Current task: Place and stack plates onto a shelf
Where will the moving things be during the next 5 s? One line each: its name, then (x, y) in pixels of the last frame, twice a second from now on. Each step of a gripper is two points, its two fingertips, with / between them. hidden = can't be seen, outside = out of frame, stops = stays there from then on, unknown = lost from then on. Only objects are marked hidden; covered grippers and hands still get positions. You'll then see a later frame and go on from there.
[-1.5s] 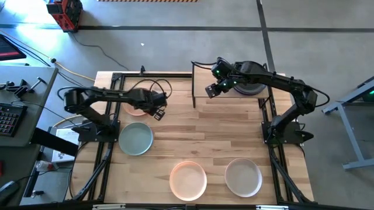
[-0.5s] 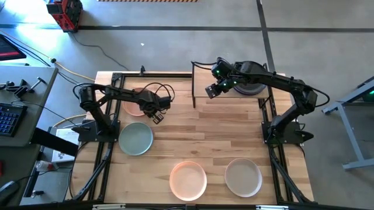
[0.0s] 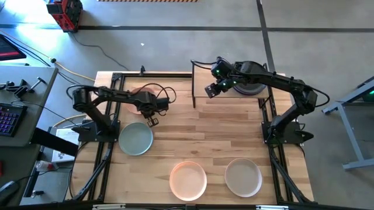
terracotta plate: (140, 100) (148, 92) (155, 84) (162, 76) (171, 74) (174, 71) (176, 71) (176, 72) (177, 72) (182, 72) (196, 67)
robot's left gripper: (147, 113)/(147, 113) (148, 109)/(148, 109) (146, 94)/(146, 94) (153, 90)/(153, 90) (160, 86)/(160, 86) (163, 84)/(163, 84) (165, 83)/(164, 83) (165, 84)/(165, 84) (167, 84)/(167, 87) (167, 85)/(168, 89) (164, 83)/(166, 87)
robot's right gripper: (211, 91)/(215, 89) (200, 82)/(203, 80) (188, 67)/(191, 66) (191, 64)/(195, 62) (193, 69)/(197, 67) (193, 70)/(197, 68) (193, 71)/(194, 70) (194, 71)/(194, 71) (194, 71)/(194, 71) (199, 68)/(199, 68) (212, 63)/(212, 63)

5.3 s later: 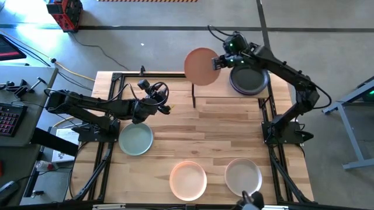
terracotta plate: (202, 67) (213, 71) (212, 78) (210, 80) stops
robot's right gripper: (218, 62)/(218, 62) (227, 66)/(227, 66) (225, 72)/(225, 72) (224, 70)/(225, 70) (224, 79)/(226, 78) (228, 116)/(229, 114) (241, 143)/(242, 140) (240, 159)/(240, 157) stops

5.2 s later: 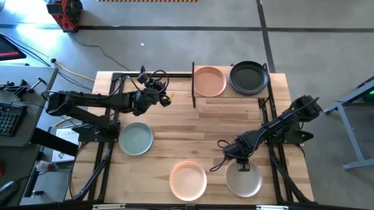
light gray plate: (243, 177) (242, 176) (239, 173) (235, 163) (228, 142) (215, 109) (208, 86) (209, 77) (210, 73) (211, 76) (211, 79)
robot's right gripper: (239, 160)/(239, 156) (240, 158)/(240, 157) (239, 156)/(239, 156) (236, 146)/(236, 146) (231, 130)/(231, 130) (221, 99)/(221, 99) (224, 68)/(224, 68) (230, 63)/(230, 63) (227, 71)/(227, 71) (226, 74)/(226, 74) (224, 73)/(226, 72)

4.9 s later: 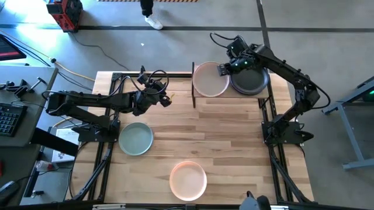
robot's left gripper: (162, 79)/(166, 82) (162, 79)/(166, 82) (162, 79)/(166, 82) (162, 79)/(166, 82) (162, 79)/(166, 82) (162, 79)/(166, 83) (155, 101)/(158, 104) (151, 119)/(154, 121) (149, 133)/(153, 135) (149, 143)/(153, 145) (149, 146)/(152, 148)
robot's right gripper: (224, 73)/(225, 72) (223, 72)/(226, 72) (216, 81)/(218, 81) (218, 90)/(221, 89) (223, 85)/(226, 84) (223, 85)/(226, 84) (217, 94)/(219, 93) (213, 94)/(215, 93) stops

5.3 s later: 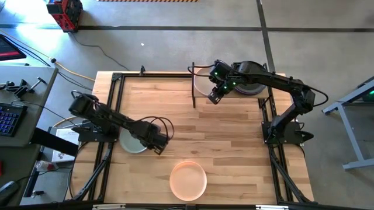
sage green plate: (136, 137) (140, 125) (147, 113) (153, 99) (161, 91) (168, 82) (174, 76) (176, 77) (178, 78) (179, 78) (180, 80)
robot's left gripper: (150, 145)/(150, 145) (148, 137)/(148, 138) (148, 130)/(148, 130) (147, 113)/(147, 113) (152, 97)/(151, 97) (162, 90)/(162, 91) (163, 90)/(163, 90) (161, 90)/(160, 90) (165, 91)/(165, 91) (167, 91)/(167, 91) (168, 90)/(168, 91)
robot's right gripper: (214, 95)/(215, 93) (212, 93)/(214, 91) (207, 91)/(210, 89) (194, 79)/(197, 76) (191, 72)/(194, 69) (193, 73)/(197, 71) (194, 75)/(197, 73) (194, 75)/(197, 74) (193, 75)/(197, 74) (196, 77)/(198, 77) (197, 78)/(197, 78)

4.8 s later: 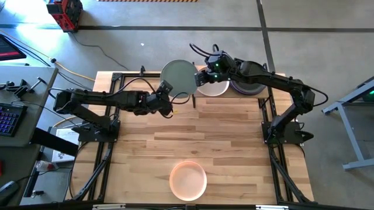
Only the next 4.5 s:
sage green plate: (179, 79) (181, 81) (183, 80) (191, 76) (206, 73) (212, 75) (212, 77) stops
robot's left gripper: (168, 91)/(167, 91) (169, 90)/(167, 92) (171, 95)/(170, 100) (168, 95)/(170, 101) (168, 95)/(170, 101) (168, 93)/(170, 99) (168, 94)/(170, 99) (168, 94)/(170, 99) (168, 93)/(170, 99) (163, 93)/(166, 98)
robot's right gripper: (197, 77)/(197, 77) (198, 79)/(198, 79) (200, 76)/(200, 76) (207, 68)/(207, 68) (223, 68)/(223, 68) (227, 75)/(227, 75) (227, 75)/(227, 75) (227, 73)/(228, 73) (223, 75)/(225, 75) (215, 108)/(217, 106)

